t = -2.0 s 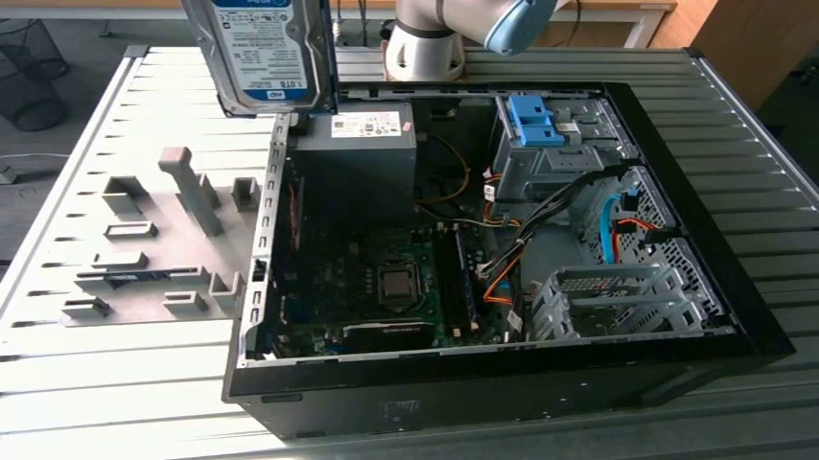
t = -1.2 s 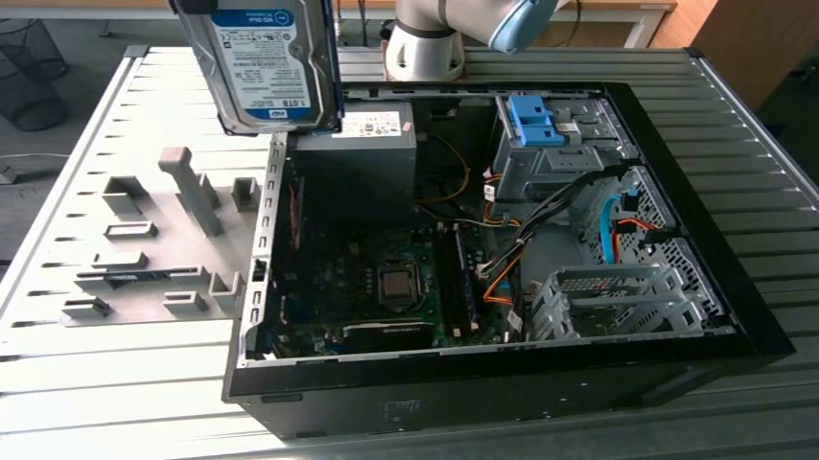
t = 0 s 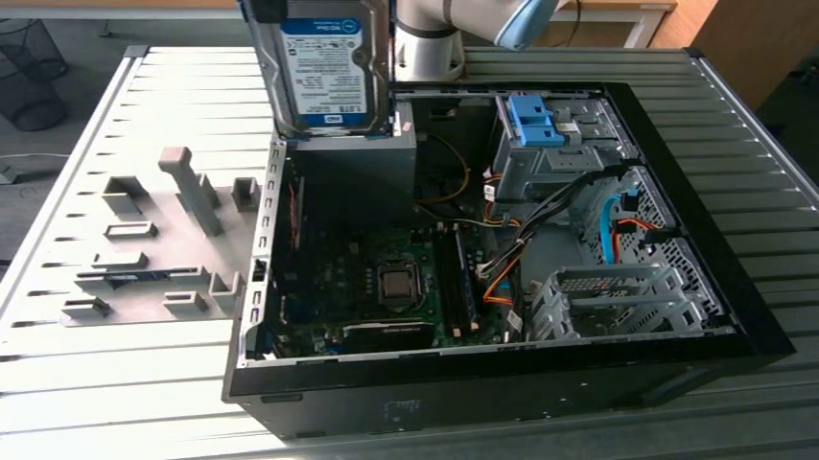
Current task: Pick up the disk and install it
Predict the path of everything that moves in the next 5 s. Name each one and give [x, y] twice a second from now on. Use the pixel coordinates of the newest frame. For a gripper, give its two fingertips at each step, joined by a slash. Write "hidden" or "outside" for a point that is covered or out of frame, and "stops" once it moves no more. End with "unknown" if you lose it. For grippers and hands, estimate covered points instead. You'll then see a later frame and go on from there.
hard disk in blue caddy: [324, 56] [350, 58] [367, 63] [376, 70] [394, 73] [412, 76] [431, 78] [450, 80] [470, 82] stops
gripper: [290, 7]/[287, 25] [320, 9]/[318, 27] [335, 12]/[334, 30] [342, 21]/[341, 39] [359, 24]/[358, 43] [378, 27]/[379, 45] [398, 29]/[400, 47] [418, 30]/[421, 49] [437, 32]/[441, 50] stops

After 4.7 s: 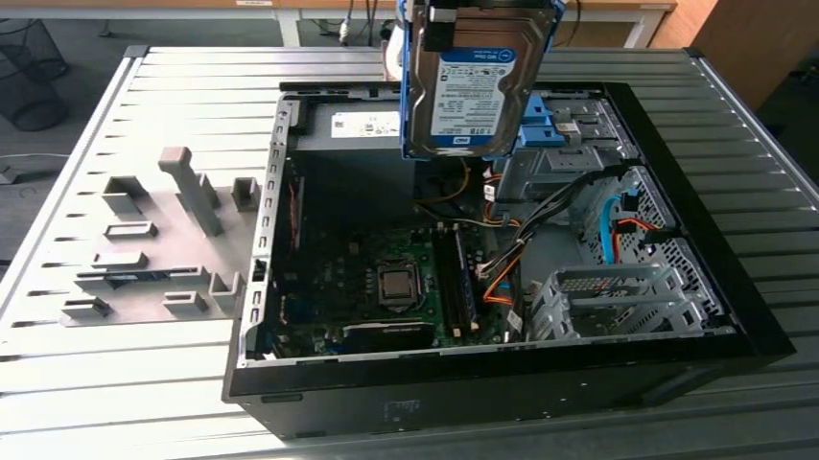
hard disk in blue caddy: [475, 82] [475, 82] [475, 83] [476, 85] [477, 88] [480, 98] [484, 111] [488, 124] [492, 137] [495, 149] [499, 162]
gripper: [440, 32]/[444, 50] [440, 32]/[444, 50] [440, 32]/[444, 51] [441, 35]/[445, 53] [442, 38]/[446, 57] [444, 46]/[448, 66] [448, 61]/[452, 82] [451, 74]/[456, 97] [454, 84]/[459, 108] [457, 97]/[463, 123] [461, 112]/[467, 138]

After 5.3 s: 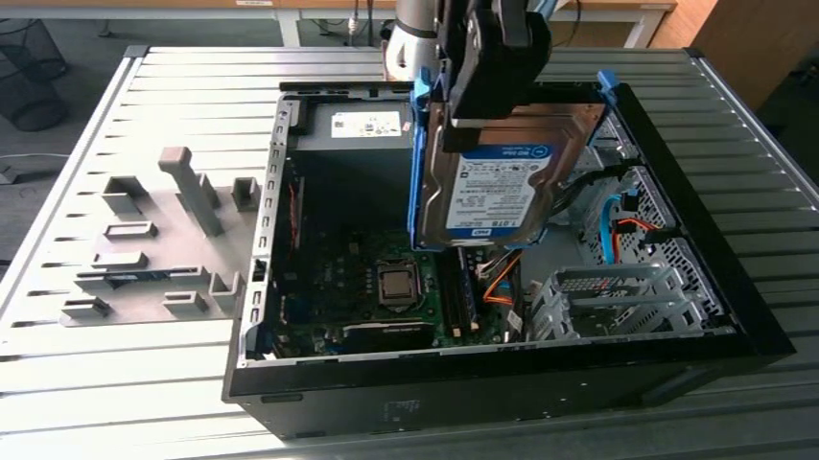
hard disk in blue caddy: [502, 170] [511, 172] [527, 174] [549, 177] [558, 188] [578, 194] [601, 198] [626, 198] [648, 198] [661, 198] [663, 198]
gripper: [462, 118]/[468, 145] [466, 120]/[472, 148] [489, 121]/[496, 148] [511, 122]/[520, 149] [517, 133]/[526, 162] [531, 144]/[541, 173] [557, 145]/[569, 174] [584, 146]/[597, 175] [608, 146]/[622, 175] [617, 146]/[632, 175] [619, 147]/[635, 175]

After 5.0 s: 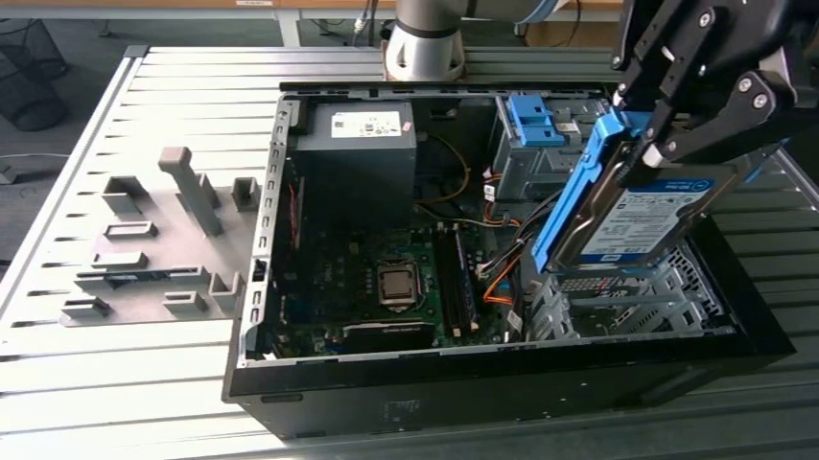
hard disk in blue caddy: [663, 198] [676, 199] [685, 201] [686, 206] [688, 211] [690, 213] [691, 214] [690, 217] [690, 220] stops
gripper: [619, 147]/[635, 175] [637, 147]/[653, 175] [645, 149]/[661, 177] [644, 155]/[661, 184] [646, 162]/[662, 190] [650, 164]/[666, 192] [650, 164]/[666, 192] [650, 168]/[667, 197] [650, 171]/[667, 200] stops

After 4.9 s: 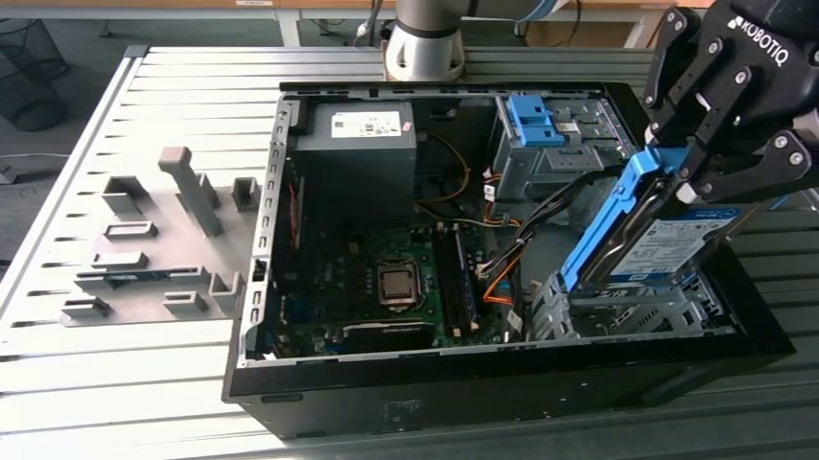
hard disk in blue caddy: [687, 224] [685, 225] [683, 229] [680, 234] [672, 241] [665, 248] [658, 256] [653, 262] [646, 269] [639, 278] [629, 289]
gripper: [649, 176]/[666, 205] [648, 178]/[665, 207] [647, 181]/[664, 210] [645, 187]/[661, 216] [640, 196]/[655, 224] [634, 204]/[649, 232] [629, 211]/[643, 239] [624, 219]/[638, 247] [619, 226]/[632, 254] [615, 233]/[627, 260] [614, 234]/[627, 261]

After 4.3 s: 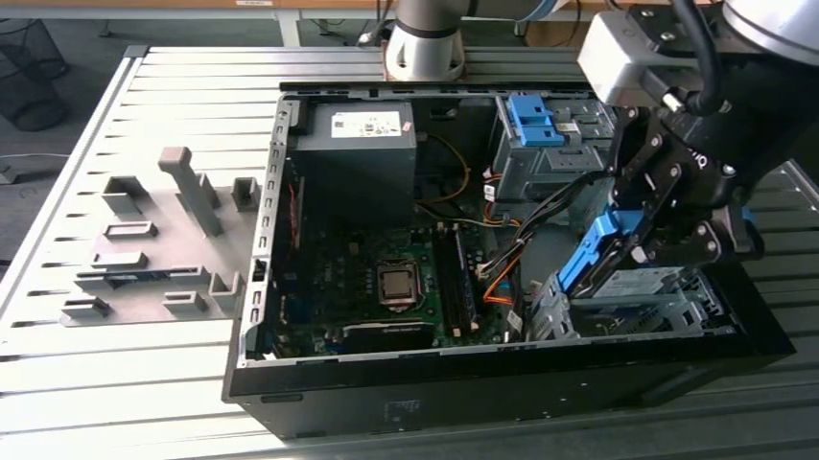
hard disk in blue caddy: [642, 273] [633, 284] [624, 295] [615, 306] [609, 313] stops
gripper: [617, 230]/[629, 258] [614, 234]/[627, 261] [614, 234]/[627, 261] [609, 235]/[625, 269] [605, 241]/[620, 275] [605, 253]/[613, 270] [609, 261]/[609, 262] [609, 262]/[609, 262] [609, 262]/[609, 263] [608, 262]/[609, 263] [617, 262]/[617, 262]

